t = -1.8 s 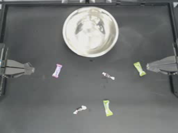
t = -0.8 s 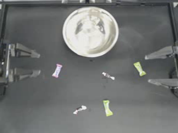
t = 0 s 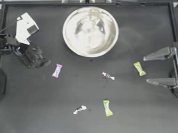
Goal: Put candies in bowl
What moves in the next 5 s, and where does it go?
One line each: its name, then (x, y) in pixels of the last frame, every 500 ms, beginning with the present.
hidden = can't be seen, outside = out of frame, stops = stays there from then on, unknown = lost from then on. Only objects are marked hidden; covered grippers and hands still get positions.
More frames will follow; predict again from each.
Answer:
purple wrapped candy: (57, 71) (57, 71) (57, 71) (57, 71) (57, 71) (57, 71) (57, 71) (57, 71) (64, 65) (76, 52) (84, 35)
robot's left gripper: (42, 56) (45, 63) (50, 66) (55, 70) (56, 68) (56, 68) (57, 69) (57, 69) (61, 66) (72, 53) (83, 33)

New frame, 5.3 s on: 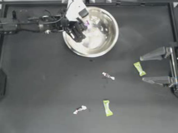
purple wrapped candy: (86, 27) (90, 34) (92, 34) stops
green wrapped candy: (140, 69) (140, 69) (140, 69) (140, 69) (140, 69) (140, 69) (140, 69) (140, 69) (140, 69) (135, 65) (130, 61)
robot's left gripper: (83, 30) (86, 29) (78, 41) (71, 57) (63, 65) (62, 66) (61, 68) (60, 68) (60, 68) (60, 68) (59, 68)
robot's right gripper: (147, 66) (146, 63) (151, 54) (156, 55) (151, 61) (146, 62) (144, 65) (142, 67) (142, 68) (142, 68) (136, 61)

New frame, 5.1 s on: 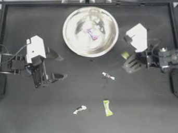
green wrapped candy: (128, 59) (112, 35) (93, 45) (86, 48) stops
robot's right gripper: (132, 56) (117, 31) (102, 29) (105, 31) (114, 54) (115, 65) (113, 71) (112, 73) (111, 73) stops

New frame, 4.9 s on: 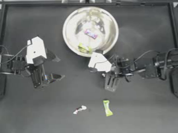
brown and white wrapped candy: (108, 77) hidden hidden hidden hidden (94, 49) stops
robot's left gripper: (56, 69) (55, 70) (55, 70) (55, 70) (55, 73) (56, 86) (65, 96) (71, 106) (72, 109) (76, 108) (77, 106)
robot's right gripper: (110, 73) (109, 70) (102, 43) (99, 29) (97, 26) (106, 33) (118, 42) (125, 49) (127, 52) (126, 52) (125, 53)

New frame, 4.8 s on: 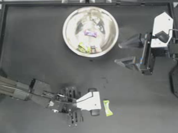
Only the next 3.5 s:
brown and white wrapped candy: hidden hidden hidden hidden (79, 109) (80, 94) (82, 73) (82, 61)
robot's left gripper: (77, 107) (77, 105) (77, 106) (77, 108) (76, 110) (77, 105) (78, 81) (79, 46)

